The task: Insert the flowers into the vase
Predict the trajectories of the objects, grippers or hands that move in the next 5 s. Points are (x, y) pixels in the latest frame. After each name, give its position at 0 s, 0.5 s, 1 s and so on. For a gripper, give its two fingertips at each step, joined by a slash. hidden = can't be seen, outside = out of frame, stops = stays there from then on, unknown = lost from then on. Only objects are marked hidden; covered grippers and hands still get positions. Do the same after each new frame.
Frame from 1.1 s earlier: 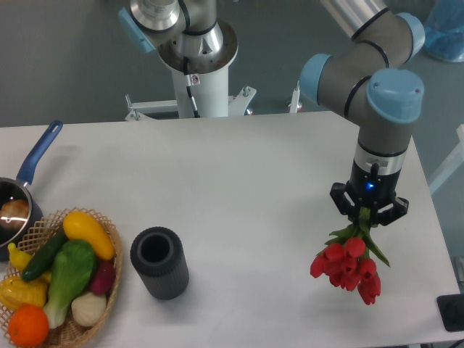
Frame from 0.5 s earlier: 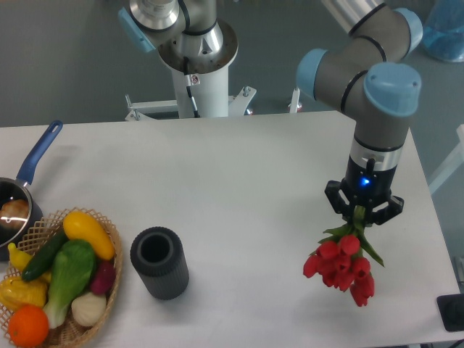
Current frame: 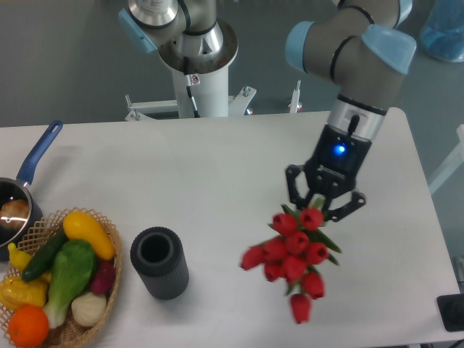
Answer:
red tulip bouquet: (293, 254) (231, 220) (171, 194) (127, 195) (123, 209) (139, 227) (149, 239) (155, 241) (159, 243) (153, 242) (151, 242)
gripper: (301, 230)/(301, 230) (236, 213)/(236, 213) (182, 207)/(182, 207) (135, 204)/(135, 204) (132, 218)/(132, 218) (146, 233)/(146, 233) (155, 241)/(153, 237) (173, 260)/(163, 243) (183, 259)/(158, 217) (180, 251)/(154, 211) (213, 250)/(184, 215)

